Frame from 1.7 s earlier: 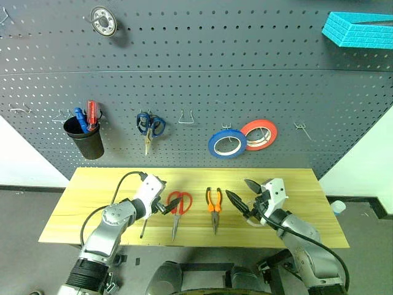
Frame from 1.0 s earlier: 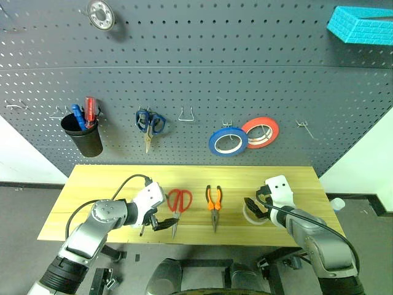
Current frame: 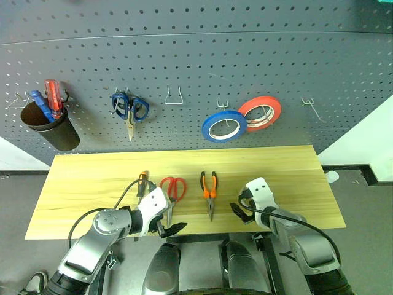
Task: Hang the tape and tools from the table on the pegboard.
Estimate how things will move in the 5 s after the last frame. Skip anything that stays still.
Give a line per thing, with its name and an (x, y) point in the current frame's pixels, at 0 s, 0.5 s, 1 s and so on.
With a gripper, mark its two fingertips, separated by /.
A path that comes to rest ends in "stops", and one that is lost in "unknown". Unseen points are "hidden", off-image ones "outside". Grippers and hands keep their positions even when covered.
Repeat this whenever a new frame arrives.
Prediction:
white tape roll: (253, 197) (253, 195) (253, 193) (255, 191) (260, 189) (281, 178) (300, 162) (319, 147) (313, 137) (300, 130) (289, 125)
orange-handled pliers: (209, 194) (210, 190) (210, 187) (212, 185) (214, 185) (213, 191) (211, 197) (208, 203) stops
red-handled scissors: (172, 197) (171, 194) (171, 191) (171, 188) (173, 188) (174, 194) (173, 201) (172, 208) stops
left gripper: (174, 200)/(187, 223) (168, 199)/(183, 222) (163, 198)/(178, 221) (162, 190)/(178, 214) (168, 172)/(185, 196) (177, 159)/(193, 184) (184, 151)/(200, 176) (192, 142)/(207, 168) (193, 139)/(208, 165) (193, 139)/(208, 165) (196, 140)/(211, 167)
right gripper: (230, 203)/(251, 193) (233, 202)/(249, 194) (236, 201)/(246, 195) (240, 199)/(247, 195) (247, 194)/(251, 192) (265, 182)/(270, 180) (282, 165)/(287, 163) (299, 148)/(304, 147) (293, 138)/(298, 137) (282, 132)/(287, 130) (272, 127)/(276, 126)

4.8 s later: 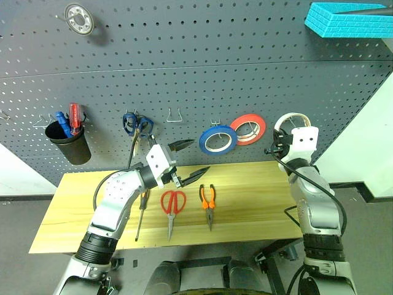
white tape roll: (292, 127) (284, 121) (276, 116) (279, 120) (281, 124) (284, 128) (295, 132) (300, 130) (306, 128) (312, 125) (318, 122)
orange-handled pliers: (208, 205) (208, 205) (207, 205) (208, 205) (209, 205) (211, 205) (210, 204) (210, 202) (210, 200) (210, 197) (211, 194)
red-handled scissors: (172, 210) (172, 210) (171, 210) (172, 209) (173, 209) (174, 208) (174, 207) (173, 206) (173, 203) (173, 200) (173, 197)
left gripper: (195, 140)/(210, 167) (198, 141)/(212, 167) (200, 141)/(215, 168) (198, 143)/(213, 170) (196, 144)/(212, 170) (195, 145)/(211, 171) (175, 159)/(192, 183) (151, 175)/(169, 197) (131, 193)/(150, 212) (130, 207)/(149, 227) (130, 221)/(149, 243)
right gripper: (274, 129)/(279, 128) (267, 124)/(272, 123) (260, 119)/(265, 117) (256, 124)/(267, 120) (252, 130)/(271, 124) (247, 136)/(274, 128) (242, 151)/(269, 143) (235, 167)/(262, 159) (214, 181)/(241, 172) (209, 186)/(233, 180) (203, 192)/(225, 187)

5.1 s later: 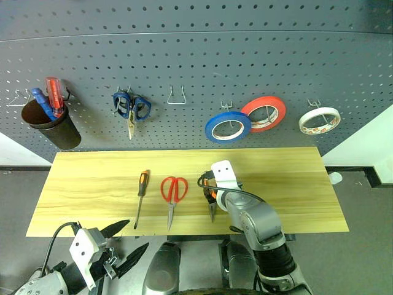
white tape roll: (320, 121) (318, 118) (317, 115) (312, 112) (317, 109) (324, 108) (330, 107) (323, 108) (314, 114) (307, 122) (300, 125)
orange-handled pliers: (211, 194) (210, 192) (209, 191) (208, 189) (209, 186) (208, 185) (204, 187) (197, 170) (183, 116) (165, 64) (154, 38)
red-handled scissors: (173, 197) (172, 196) (171, 195) (169, 193) (169, 191) (169, 190) (169, 189) (170, 189) (171, 192) (172, 197) (172, 200)
left gripper: (130, 220)/(149, 243) (132, 222)/(151, 245) (133, 224)/(152, 247) (135, 226)/(154, 251) (136, 225)/(155, 252) (137, 221)/(155, 248) (140, 212)/(159, 237) (145, 195)/(164, 219) (141, 176)/(163, 196) (132, 157)/(159, 173) (132, 151)/(161, 165)
right gripper: (204, 191)/(225, 186) (202, 191)/(222, 187) (200, 192)/(219, 188) (199, 192)/(218, 189) (202, 192)/(215, 190) (206, 192)/(212, 190) (201, 195)/(209, 192) (189, 175)/(203, 169) (173, 123)/(192, 113) (153, 76)/(176, 62) (139, 46)/(165, 33)

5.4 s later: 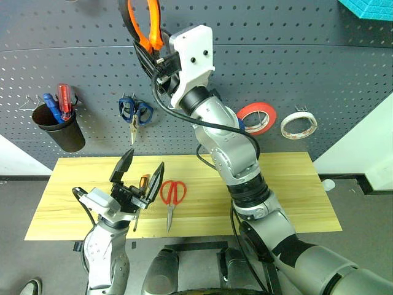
white tape roll: (299, 125) (298, 125) (298, 125) (301, 125) (304, 124) (306, 122) (306, 121) (306, 121) (305, 128) (304, 134) (303, 138)
orange-handled pliers: (147, 35) (154, 65) (158, 61) (164, 60) (164, 68) (162, 76) (167, 92) (173, 95) (180, 99) (187, 103) (189, 107)
red-handled scissors: (172, 200) (172, 200) (172, 200) (172, 200) (173, 200) (173, 199) (173, 199) (173, 199) (175, 201) (177, 203) (178, 206)
left gripper: (133, 148)/(163, 162) (134, 150)/(165, 165) (134, 153)/(165, 168) (134, 154)/(165, 170) (133, 154)/(164, 171) (133, 154)/(164, 171) (133, 152)/(165, 170) (136, 150)/(166, 168) (135, 146)/(165, 162) (135, 141)/(164, 157) (146, 140)/(172, 152)
right gripper: (134, 42)/(158, 30) (144, 73)/(165, 64) (149, 69)/(169, 61) (154, 68)/(174, 60) (155, 76)/(174, 67) (155, 84)/(173, 76) (144, 92)/(186, 85) (159, 111)/(193, 100) (170, 113)/(201, 101) (181, 116)/(210, 101) (197, 145)/(218, 124)

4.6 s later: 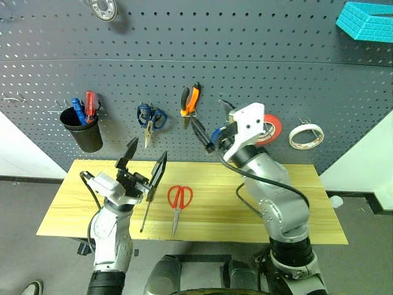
white tape roll: (306, 136) (302, 138) (300, 139) (301, 139) (302, 139) (304, 139) (302, 139) (301, 139) (295, 138) (291, 136) (292, 136)
orange-handled pliers: (189, 105) (188, 107) (188, 109) (188, 109) (189, 109) (189, 109) (188, 109) (188, 110) (183, 111) (179, 111) (179, 111)
left gripper: (138, 136)/(166, 151) (148, 141)/(174, 152) (155, 149)/(179, 158) (155, 172)/(179, 181) (154, 196)/(179, 203) (156, 206)/(181, 212) (159, 208)/(182, 213) (161, 209)/(183, 214) (164, 209)/(184, 214) (164, 211)/(181, 214) (167, 212)/(177, 214)
right gripper: (191, 116)/(219, 100) (199, 152)/(218, 130) (205, 181)/(217, 155) (202, 182)/(214, 156) (199, 182)/(212, 156) (204, 190)/(216, 165) (205, 193)/(218, 168) (205, 194)/(217, 169) stops

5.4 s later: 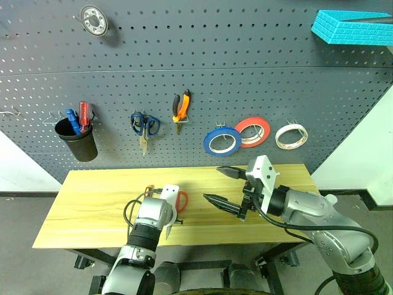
white tape roll: (292, 136) (294, 136) (295, 136) (296, 138) (298, 139) (304, 141) (306, 142) stops
orange-handled pliers: (181, 111) (181, 111) (181, 111) (184, 111) (186, 111) (191, 111) stops
red-handled scissors: (173, 209) (171, 204) (176, 187) (181, 162) (176, 150) (162, 145) (155, 143) (154, 143) (153, 137) (153, 133) (155, 133)
left gripper: (170, 213)/(174, 214) (168, 208)/(171, 209) (171, 192)/(175, 193) (176, 167)/(180, 168) (172, 155)/(176, 156) (158, 151)/(162, 152) (151, 149)/(155, 150) (150, 149)/(154, 150) (149, 143)/(153, 144) (150, 139)/(154, 140) (151, 139)/(155, 140)
right gripper: (203, 195)/(216, 168) (203, 194)/(216, 168) (204, 190)/(216, 165) (205, 175)/(221, 149) (208, 169)/(225, 145) (208, 168)/(224, 143) (208, 168)/(223, 143) (208, 168)/(223, 143) stops

